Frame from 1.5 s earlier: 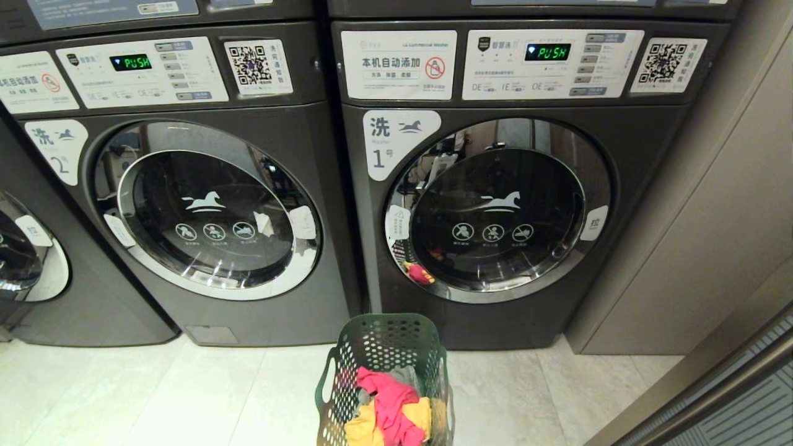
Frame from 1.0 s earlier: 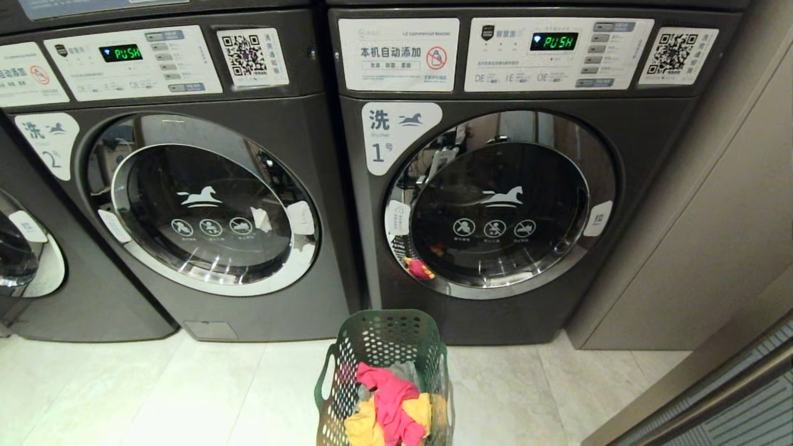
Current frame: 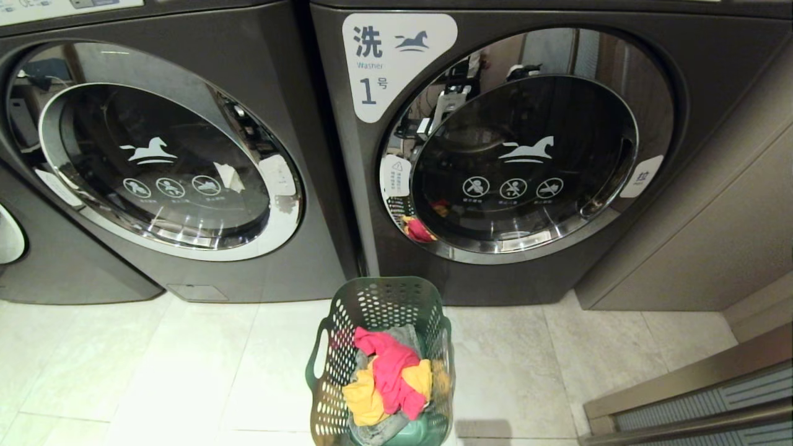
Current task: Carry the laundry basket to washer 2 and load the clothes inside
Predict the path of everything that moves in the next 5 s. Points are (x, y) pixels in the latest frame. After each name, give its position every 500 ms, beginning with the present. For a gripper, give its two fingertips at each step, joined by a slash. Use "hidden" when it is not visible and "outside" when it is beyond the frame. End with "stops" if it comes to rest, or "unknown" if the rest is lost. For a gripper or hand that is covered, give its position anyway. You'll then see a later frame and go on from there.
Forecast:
robot's left gripper: outside outside outside outside (44, 310)/(51, 309) (187, 281)/(220, 272) (204, 216)/(244, 218) (220, 206)/(253, 221) (223, 200)/(256, 221) (225, 185)/(259, 204) (238, 174)/(270, 191)

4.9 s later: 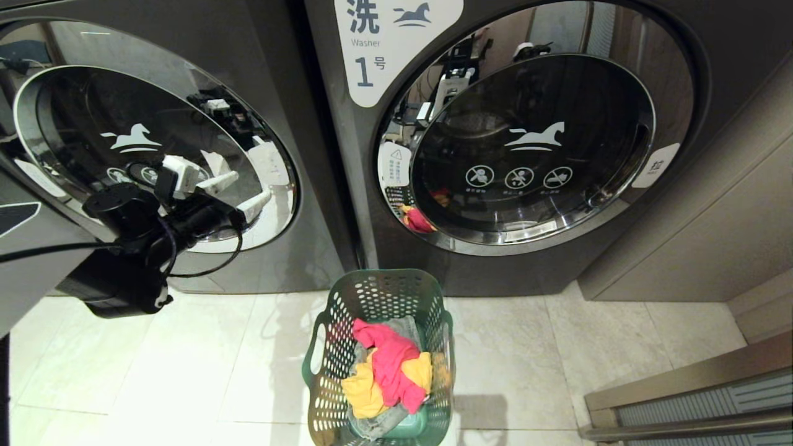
robot's left gripper: (235, 178)/(268, 196) (247, 169)/(279, 186) (257, 164)/(288, 181) (262, 163)/(291, 177) (265, 163)/(293, 177) (263, 169)/(292, 184) (263, 172)/(292, 188) (258, 173)/(286, 188) (256, 167)/(282, 181) (264, 170)/(287, 187) (264, 165)/(286, 181)

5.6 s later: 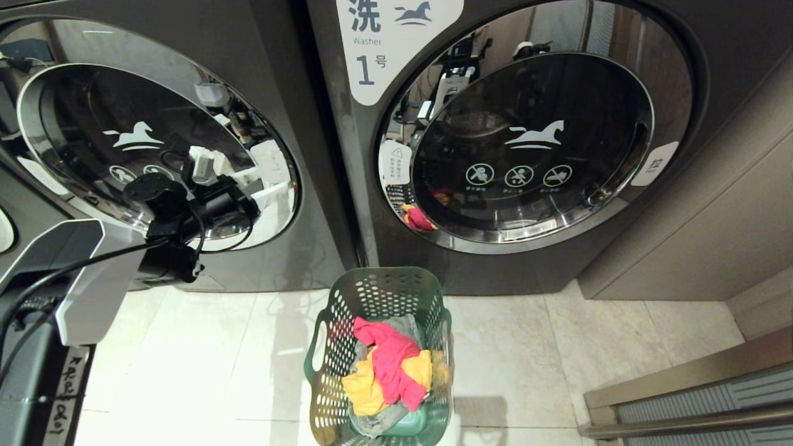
robot's left gripper: (270, 171)/(288, 188) (272, 168)/(287, 188) (273, 168)/(287, 189) (275, 168)/(289, 191) (280, 169)/(292, 191) (284, 169)/(298, 190) (295, 175)/(304, 199) stops

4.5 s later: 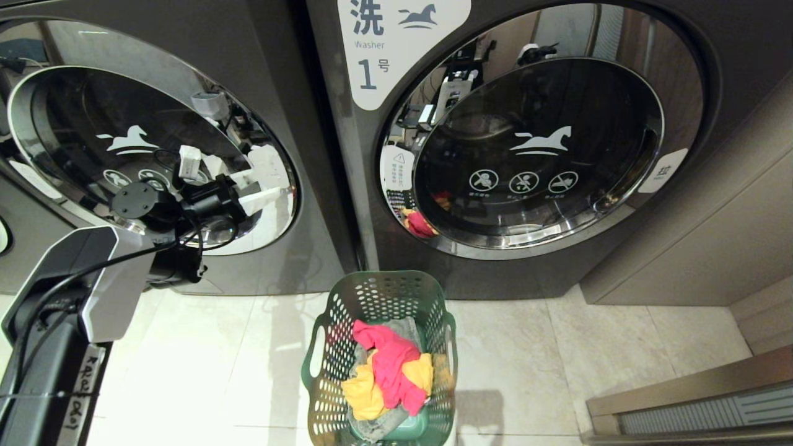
robot's left gripper: (299, 176)/(304, 202) (299, 177)/(303, 202) (299, 182)/(303, 208) (297, 178)/(302, 206) (297, 184)/(301, 211) (296, 186)/(300, 212) (273, 182)/(281, 206) (257, 173)/(265, 194) (248, 174)/(255, 195) (239, 186)/(247, 207) (238, 188)/(247, 210)

